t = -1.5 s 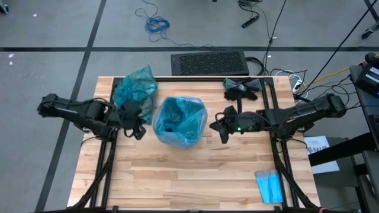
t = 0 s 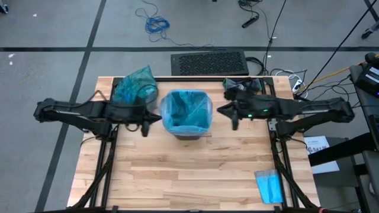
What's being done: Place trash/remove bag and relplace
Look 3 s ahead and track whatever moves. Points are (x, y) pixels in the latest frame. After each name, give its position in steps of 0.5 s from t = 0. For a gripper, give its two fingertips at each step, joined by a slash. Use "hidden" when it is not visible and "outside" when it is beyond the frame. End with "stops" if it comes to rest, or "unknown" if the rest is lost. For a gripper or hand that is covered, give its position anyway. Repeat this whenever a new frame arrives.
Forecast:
robot's left gripper: (162, 118)/(162, 118) (148, 113)/(148, 113) (142, 116)/(142, 116) (143, 112)/(143, 112) (143, 116)/(143, 116) stops
robot's right gripper: (216, 110)/(216, 110) (234, 107)/(234, 107) (234, 116)/(234, 116) (234, 122)/(234, 122) (232, 128)/(232, 128) stops

